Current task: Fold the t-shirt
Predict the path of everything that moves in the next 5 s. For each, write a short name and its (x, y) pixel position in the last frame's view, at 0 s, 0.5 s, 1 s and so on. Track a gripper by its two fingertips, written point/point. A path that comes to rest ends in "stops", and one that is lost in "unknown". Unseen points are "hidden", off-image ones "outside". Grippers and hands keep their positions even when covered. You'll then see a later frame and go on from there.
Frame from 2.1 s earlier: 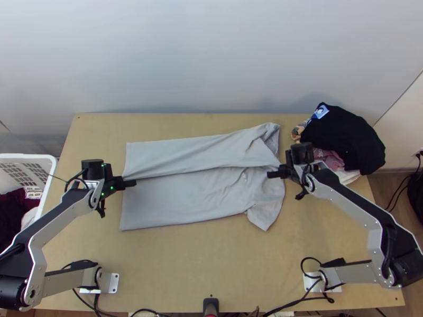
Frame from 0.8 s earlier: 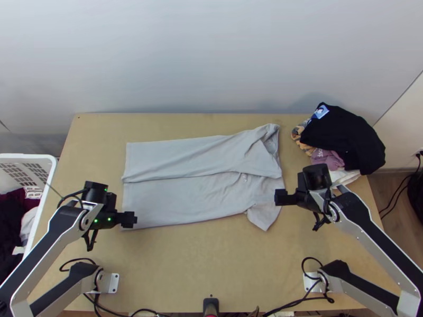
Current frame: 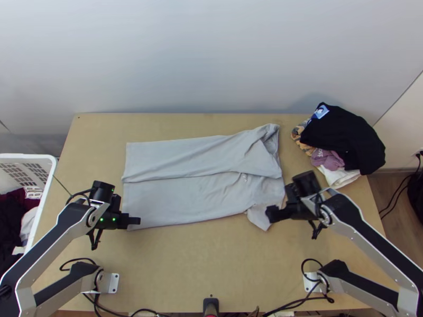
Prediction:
light grey t-shirt: (205, 178) (205, 178) (205, 175) (205, 175) (205, 182) (206, 180) (203, 170) (202, 164) stops
robot's left gripper: (128, 223)/(129, 223) (127, 218)/(127, 218) (124, 214)/(124, 214) (118, 212)/(118, 212) (116, 223)/(116, 223) (107, 203)/(107, 203) (111, 164)/(111, 164) (120, 141)/(120, 141) (119, 139)/(129, 137) (109, 149)/(128, 144) (120, 167)/(138, 164)
robot's right gripper: (264, 213)/(286, 208) (253, 233)/(272, 223) (266, 219)/(268, 218) (276, 215)/(277, 214) (283, 237)/(283, 237) (288, 201)/(289, 200) (281, 154)/(281, 154) (275, 136)/(275, 136) (268, 137)/(280, 139) (252, 128)/(273, 130) (219, 143)/(240, 140)

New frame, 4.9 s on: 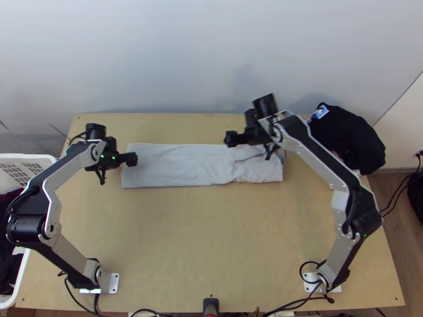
light grey t-shirt: (204, 163) (204, 163) (205, 163) (204, 161) (188, 161) (190, 160) (199, 159) (208, 158) (214, 162) stops
robot's left gripper: (117, 165)/(136, 162) (129, 172)/(143, 171) (140, 165)/(141, 165) (137, 153)/(138, 153) (118, 152)/(119, 151) (100, 152)/(101, 151) (153, 135)/(154, 135) (213, 143)/(214, 143) (239, 159)/(241, 160) (230, 135)/(250, 138) (183, 138)/(203, 139)
robot's right gripper: (224, 140)/(245, 138) (208, 150)/(228, 146) (200, 164)/(220, 160) (201, 169)/(220, 165) (213, 132)/(234, 131) (232, 130)/(254, 131) (248, 137)/(269, 139) (256, 140)/(277, 144) (261, 143)/(282, 148) (254, 143)/(275, 147) (215, 155)/(236, 153)

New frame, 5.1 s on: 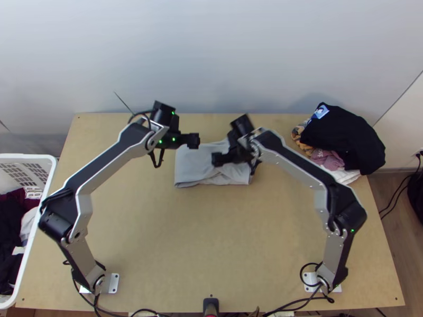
light grey t-shirt: (215, 163) (217, 164) (217, 164) (217, 164) (217, 164) (216, 162) (223, 157) (226, 139) (293, 120) (375, 122) (374, 133)
robot's left gripper: (180, 142)/(200, 142) (180, 154)/(199, 155) (173, 147)/(193, 147) (154, 139)/(175, 137) (147, 142)/(168, 139) (147, 145)/(168, 143) (145, 146)/(166, 143) (138, 150)/(160, 147) (125, 160)/(147, 156) (119, 166)/(141, 162) (107, 168)/(129, 163)
robot's right gripper: (211, 162)/(231, 159) (219, 176)/(239, 172) (220, 172)/(239, 157) (211, 196)/(218, 173) (212, 191)/(214, 170) (211, 175)/(212, 161) (216, 155)/(216, 153) (229, 129)/(230, 127) (301, 107)/(304, 106) (395, 108)/(399, 108) (388, 111)/(391, 111)

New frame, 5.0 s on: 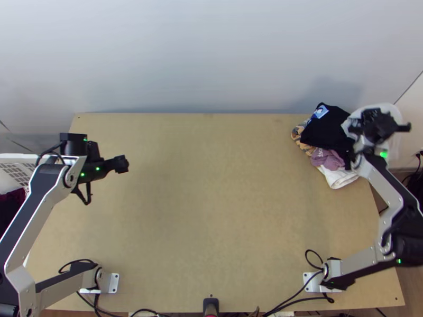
light grey t-shirt: (374, 133) (393, 108) (406, 127) (375, 125) (357, 132) (354, 136) (354, 135) (353, 136) stops
robot's left gripper: (107, 168)/(129, 163) (104, 173)/(126, 167) (109, 174)/(131, 170) (91, 179)/(113, 174) (85, 185)/(107, 179) (87, 186)/(109, 180) (89, 187)/(111, 181) (88, 188)/(110, 183) (87, 190)/(109, 185) (84, 186)/(108, 180) (76, 186)/(101, 181)
robot's right gripper: (388, 111)/(391, 111) (418, 88)/(421, 88) outside (386, 103)/(389, 104) (349, 110)/(352, 110) (340, 126)/(353, 126) (346, 97)/(373, 100) (337, 112)/(361, 117) (328, 138)/(350, 144) (338, 108)/(365, 113) (309, 110)/(340, 111)

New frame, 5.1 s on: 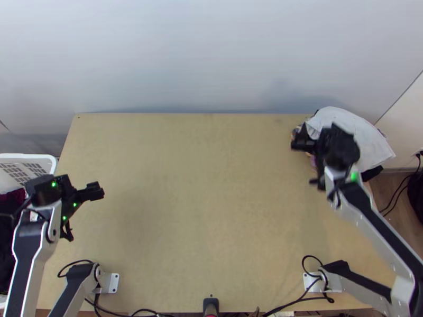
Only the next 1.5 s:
robot's left gripper: (73, 187)/(98, 182) (70, 196)/(96, 191) (75, 197)/(101, 194) (72, 206)/(98, 201)
robot's right gripper: (304, 121)/(334, 121) (298, 172)/(327, 169) (305, 189)/(333, 188) (307, 189)/(335, 189)

